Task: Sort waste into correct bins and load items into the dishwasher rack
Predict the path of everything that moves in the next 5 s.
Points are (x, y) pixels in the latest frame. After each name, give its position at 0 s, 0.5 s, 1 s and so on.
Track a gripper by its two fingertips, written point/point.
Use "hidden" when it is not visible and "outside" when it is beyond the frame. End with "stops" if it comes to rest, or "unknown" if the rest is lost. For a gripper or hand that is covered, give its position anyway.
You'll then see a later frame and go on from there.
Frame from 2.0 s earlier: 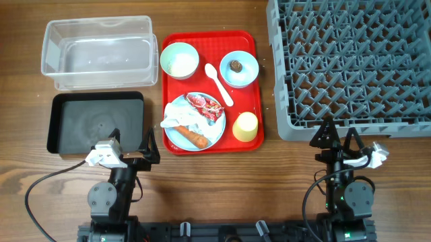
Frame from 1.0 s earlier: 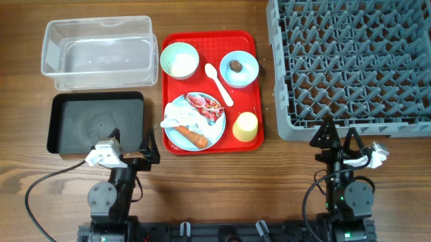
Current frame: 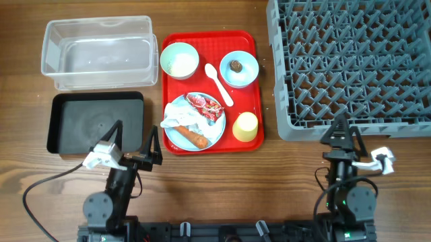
robot's left gripper: (120, 121)/(153, 125) (128, 115)/(164, 138) (170, 61)/(191, 88) (195, 65)/(196, 86) (177, 73)/(202, 75) (162, 101)/(195, 104) (137, 108)/(173, 102) (126, 109)/(163, 103) (145, 102)/(180, 98) stops
robot's right gripper: (342, 114)/(354, 126) (343, 133)/(369, 114) (271, 103)/(297, 62) (254, 115)/(254, 79) (250, 86)/(264, 73) (229, 100)/(260, 90) (242, 113)/(275, 105) (261, 104)/(298, 100) (233, 101)/(265, 95) (233, 104)/(264, 99) (232, 104)/(263, 99)

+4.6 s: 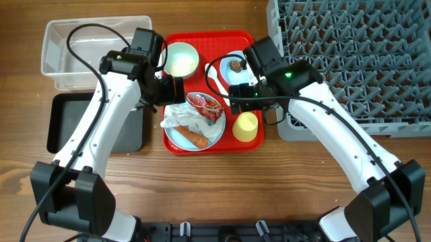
yellow cup: (245, 127) (246, 128) (247, 130) (263, 123) (304, 104) stops
large crumpled white napkin: (185, 118) (185, 118) (185, 118) (185, 118) (185, 118) (185, 118) (185, 118) (185, 118) (185, 118) (185, 118) (195, 117)
small crumpled white napkin: (207, 127) (207, 127) (207, 127) (207, 127) (207, 127) (207, 127) (207, 127) (207, 127) (207, 127) (207, 127) (219, 128)
light blue plate: (195, 122) (195, 122) (195, 122) (195, 122) (195, 122) (195, 122) (195, 122) (195, 122) (195, 122) (195, 122) (207, 121)
robot's left gripper: (148, 102)/(181, 97) (148, 100)/(181, 96) (148, 100)/(182, 95) (148, 100)/(182, 95) (148, 99)/(182, 94) (149, 98)/(182, 94) (149, 95)/(182, 90) (150, 94)/(183, 89) (161, 94)/(193, 92) (186, 110)/(215, 113) (202, 109)/(202, 109)
robot's right gripper: (232, 103)/(264, 99) (231, 105)/(261, 101) (237, 122)/(258, 120) (244, 111)/(262, 109) (308, 86)/(331, 89) (292, 99)/(320, 102) (286, 64)/(320, 68) (238, 81)/(267, 80) (236, 83)/(264, 81) (241, 83)/(270, 82) (241, 85)/(271, 84)

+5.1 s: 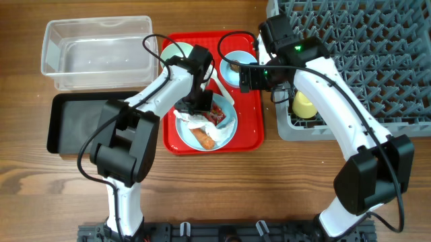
red wrapper: (211, 110) (170, 66) (129, 22) (134, 49) stops
large crumpled white napkin: (193, 118) (157, 82) (121, 46) (113, 60) (110, 62) stops
small crumpled white napkin: (218, 130) (216, 132) (214, 134) (214, 134) (214, 134) (214, 134) (213, 133) (200, 122) (153, 78) (128, 56) (128, 56)
robot's left gripper: (200, 112)/(200, 112) (177, 76)/(177, 76) (112, 22)/(112, 22) (98, 40)/(128, 27) (133, 76)/(159, 69) (195, 109)/(223, 115) (206, 123)/(220, 127) (208, 109)/(208, 109) (121, 21)/(121, 21) (113, 52)/(144, 45) (187, 135)/(215, 126)
robot's right gripper: (242, 85)/(271, 84) (241, 85)/(271, 84) (243, 84)/(272, 83) (244, 85)/(273, 84) (257, 77)/(287, 78) (280, 73)/(308, 79) stops

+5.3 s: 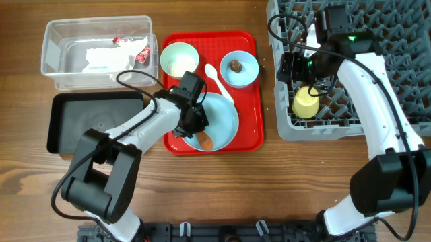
orange carrot: (197, 132) (179, 120) (117, 133) (96, 135) (100, 140) stops
light blue plate: (208, 122) (203, 124) (203, 124) (203, 124) (203, 124) (203, 119) (253, 67) (346, 11) (357, 18) (351, 27) (352, 28)
robot's left gripper: (195, 129)/(200, 127) (177, 101)/(182, 99) (109, 127)/(113, 124) (86, 128)/(89, 124) (94, 141)/(102, 133) (85, 151)/(108, 128) (86, 112)/(113, 91) (174, 83)/(205, 80) (195, 86)/(228, 89) stops
robot's right gripper: (279, 76)/(308, 82) (277, 76)/(306, 82) (227, 95)/(256, 92) (223, 113)/(248, 110) (221, 120)/(236, 116) (230, 118)/(231, 118) (285, 57)/(286, 57) outside (389, 9)/(390, 9) (350, 12)/(388, 10) (295, 1)/outside

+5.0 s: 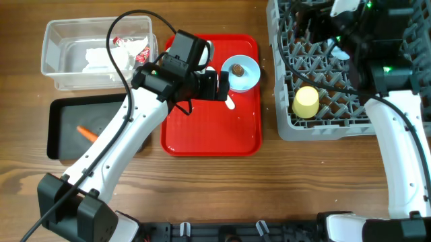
mint green bowl: (182, 62) (182, 62) (182, 62) (182, 62) (182, 62) (183, 63) (173, 73) (145, 95) (121, 110) (111, 105) (101, 100)
white rice: hidden (184, 67) (184, 67) hidden hidden hidden hidden (144, 101) (119, 118) (110, 122) (102, 126)
robot's left gripper: (195, 83)/(228, 86) (131, 79)/(163, 65) (82, 88)/(114, 67) (175, 56)/(207, 64) (195, 64)/(205, 69) (198, 73)/(202, 74) (198, 69)/(198, 69) (162, 90)/(163, 90) (134, 104)/(134, 104) (98, 95)/(98, 95) (93, 87)/(93, 87)
robot's right gripper: (288, 5)/outside (234, 29)/(261, 25) (198, 47)/(221, 47) (263, 38)/(292, 41) (275, 58)/(302, 59) (277, 59)/(303, 60) (279, 59)/(305, 60) (279, 59)/(306, 60) (279, 61)/(306, 63) (279, 65)/(305, 66) (278, 68)/(307, 69)

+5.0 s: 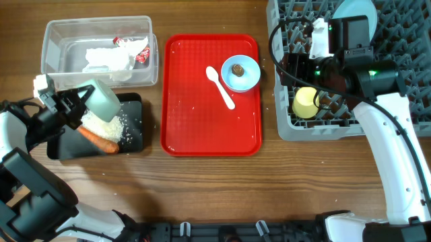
mint green bowl: (101, 100) (119, 98) (192, 108) (206, 112) (206, 112) (206, 112) (243, 89) (332, 35) (340, 21) (327, 17) (314, 28)
robot's left gripper: (93, 87)/(93, 87) (112, 85)/(112, 85) (213, 108)/(214, 108) (211, 109)/(217, 112) (105, 66)/(134, 52) (100, 75)/(126, 60) (100, 78)/(128, 61) stops
robot's right gripper: (278, 68)/(307, 69) (278, 69)/(307, 68) (276, 70)/(305, 69) (276, 71)/(305, 71) (221, 88)/(239, 84) (221, 107)/(226, 106) (236, 79)/(237, 79) outside (344, 2)/(345, 2) (332, 19)/(332, 19) (307, 30)/(330, 17)

